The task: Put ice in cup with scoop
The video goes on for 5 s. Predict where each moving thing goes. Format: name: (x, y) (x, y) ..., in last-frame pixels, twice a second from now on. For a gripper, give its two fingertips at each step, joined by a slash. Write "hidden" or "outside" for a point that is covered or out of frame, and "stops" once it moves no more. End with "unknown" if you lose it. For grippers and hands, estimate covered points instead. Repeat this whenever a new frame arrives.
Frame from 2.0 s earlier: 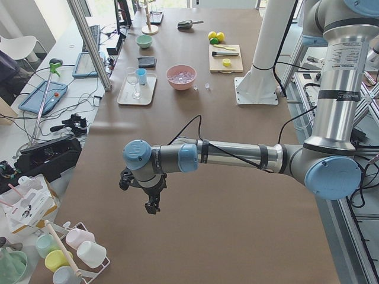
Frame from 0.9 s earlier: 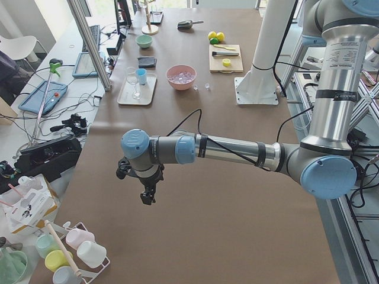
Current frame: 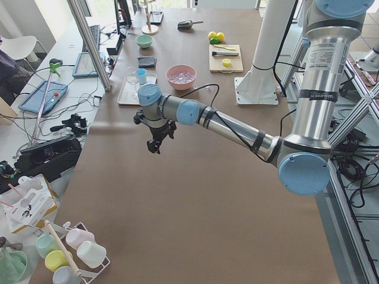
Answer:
metal scoop: (188, 24) (188, 24) (188, 24) (188, 24) (187, 24) (187, 24) (186, 23) (182, 20) (178, 18) (176, 19) (176, 24)
robot's left gripper: (158, 149)/(171, 136) (166, 124)/(180, 115) (177, 109)/(192, 105) (179, 102)/(194, 101) (177, 93)/(191, 94) (177, 92)/(191, 92) (174, 91)/(187, 91) (175, 91)/(188, 90) (178, 90)/(191, 89) stops
robot's right gripper: (196, 7)/(197, 2) (197, 15)/(199, 10) (197, 22)/(199, 18) (198, 25)/(200, 21) (199, 27)/(201, 23) (200, 27)/(200, 25) (199, 27)/(200, 26) (198, 26)/(198, 25) (192, 22)/(192, 21) (191, 17)/(191, 16) (193, 20)/(192, 19)

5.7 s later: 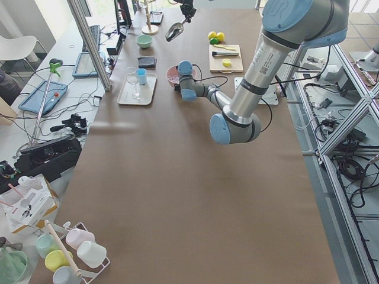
metal scoop: (176, 30) (178, 38) (180, 45) (181, 51) (182, 55) (182, 59) (182, 63) (181, 65) stops
robot's right gripper: (190, 23)/(188, 22) (189, 30)/(186, 29) (189, 32)/(187, 31) (188, 36)/(185, 35) (189, 41)/(186, 40) (189, 46)/(186, 46) (187, 50)/(184, 49) (186, 54)/(183, 53) (188, 56)/(185, 55) stops

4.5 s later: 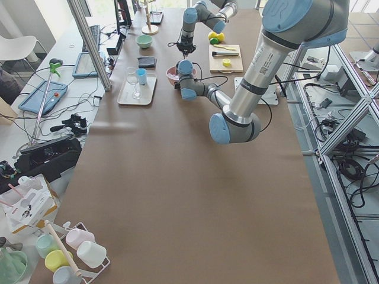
metal scoop: (182, 67) (182, 67) (182, 66) (182, 66) (182, 64) (181, 63) (173, 60) (162, 57) (151, 54) (147, 55) (145, 57)
ice cubes: hidden hidden hidden hidden hidden (179, 66) (171, 64) (159, 61) (148, 57) (144, 59) (142, 62)
robot's left gripper: (179, 89)/(192, 88) (179, 89)/(192, 88) (179, 89)/(192, 88) (179, 89)/(192, 88) (179, 89)/(192, 87) (179, 89)/(192, 87) (179, 90)/(192, 88) (179, 93)/(193, 91) (181, 94)/(195, 91) (180, 92)/(194, 88) (171, 96)/(186, 92)
robot's right gripper: (187, 57)/(184, 56) (187, 58)/(184, 58) (187, 58)/(184, 57) (188, 58)/(185, 58) (189, 58)/(187, 58) (189, 58)/(187, 57) (184, 52)/(181, 52) (174, 48)/(172, 47) (165, 49)/(163, 47) (162, 50)/(160, 49) (160, 50)/(158, 48)

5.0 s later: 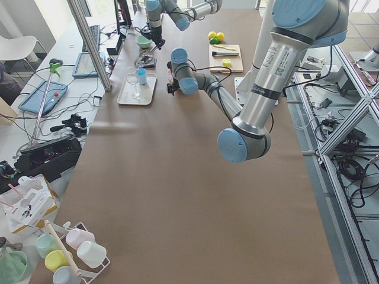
metal scoop: (145, 57) (146, 57) (147, 57) (146, 56) (153, 46) (164, 34) (175, 23) (181, 20) (184, 21) (185, 23) (186, 26)
robot's left gripper: (171, 97)/(185, 92) (168, 108)/(181, 101) (155, 131)/(167, 120) (152, 176)/(158, 158) (163, 215)/(168, 192) (162, 220)/(167, 198) (161, 219)/(167, 197) (160, 218)/(166, 196) (159, 217)/(165, 196) (159, 217)/(165, 195) (158, 215)/(164, 193)
robot's right gripper: (160, 50)/(157, 48) (160, 48)/(157, 46) (160, 45)/(158, 44) (159, 43)/(157, 41) (164, 38)/(161, 37) (178, 26)/(176, 25) (190, 21)/(189, 20) (196, 22)/(196, 21) (198, 25)/(198, 24) (198, 28)/(198, 27) (198, 29)/(198, 28)

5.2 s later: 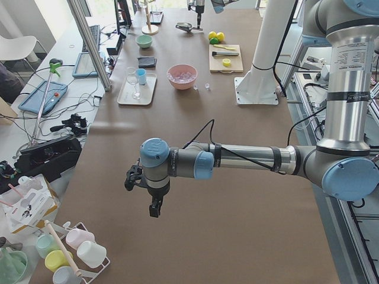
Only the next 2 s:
robot's right gripper: (198, 30)/(198, 27) (199, 28)/(198, 24) (198, 12)/(197, 7) (198, 6)/(197, 2) (198, 6)/(198, 1)

